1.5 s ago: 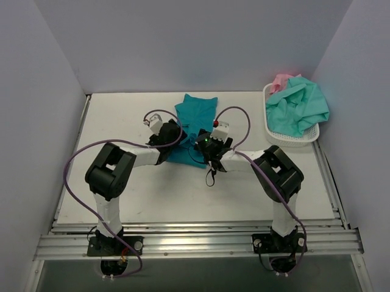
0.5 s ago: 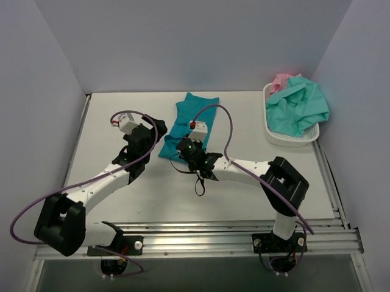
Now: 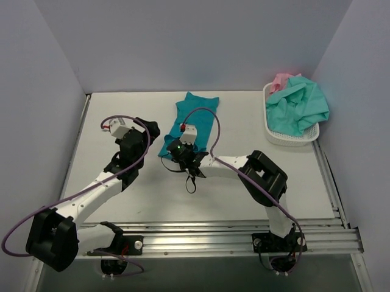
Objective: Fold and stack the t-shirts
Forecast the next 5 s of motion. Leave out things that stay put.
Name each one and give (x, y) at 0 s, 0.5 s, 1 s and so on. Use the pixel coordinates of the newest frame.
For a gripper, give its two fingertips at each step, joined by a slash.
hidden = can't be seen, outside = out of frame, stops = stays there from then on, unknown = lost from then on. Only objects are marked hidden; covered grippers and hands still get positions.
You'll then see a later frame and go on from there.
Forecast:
left gripper: (137, 119)/(160, 131) (136, 119)/(158, 132) (135, 119)/(157, 132) (135, 120)/(157, 133) (139, 121)/(160, 135) (144, 125)/(162, 139) (148, 127)/(166, 139) (145, 127)/(165, 138) (143, 127)/(164, 136) (146, 131)/(165, 137) (165, 146)/(167, 148)
right gripper: (168, 148)/(170, 145) (172, 139)/(174, 136) (176, 130)/(179, 127) (181, 117)/(184, 114) (203, 109)/(211, 93) (202, 137)/(214, 117) (196, 156)/(209, 137) (188, 152)/(203, 135) (193, 156)/(197, 151) (196, 157)/(197, 154) (198, 158)/(199, 155)

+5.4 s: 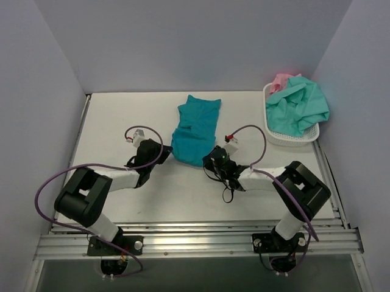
dark teal t-shirt: (196, 131) (191, 138) (189, 137) (188, 131) (189, 126) (187, 120) (185, 114) stops
left gripper: (171, 147)/(172, 150) (166, 145)/(167, 148) (167, 134)/(168, 137) (168, 122)/(169, 125) (169, 110)/(172, 113) (164, 92)/(176, 96) (160, 74)/(180, 79) (151, 68)/(173, 72) (146, 81)/(168, 86) (142, 90)/(164, 95) (144, 92)/(165, 98)
right gripper: (203, 161)/(204, 158) (207, 156)/(208, 153) (205, 139)/(206, 136) (206, 118)/(207, 115) (208, 108)/(211, 104) (209, 102)/(219, 95) (210, 95)/(226, 86) (205, 88)/(210, 84) (189, 96)/(190, 94) (185, 98)/(187, 96) (203, 98)/(203, 96)

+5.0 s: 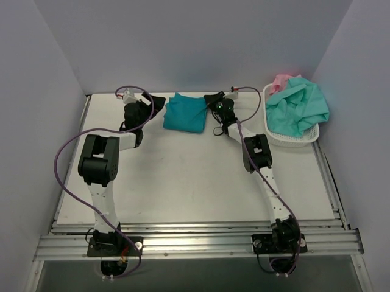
dark teal t-shirt: (185, 114) (186, 113) (186, 113) (189, 112) (195, 110) (161, 107) (124, 105) (107, 104) stops
left gripper: (144, 92)/(165, 99) (142, 93)/(161, 101) (148, 95)/(166, 107) (161, 102)/(173, 111) (180, 112)/(181, 115) (146, 108)/(146, 110) (110, 102)/(110, 105) (92, 97)/(95, 102) (85, 80)/(101, 96) (124, 65)/(143, 84) (91, 122)/(125, 110)
right gripper: (204, 98)/(205, 96) (211, 92)/(228, 85) (226, 97)/(233, 83) (236, 104)/(239, 86) (243, 112)/(246, 94) (243, 116)/(246, 98) (243, 120)/(246, 102) (242, 122)/(245, 104) (239, 122)/(241, 105) (231, 124)/(234, 107) (236, 134)/(239, 117)

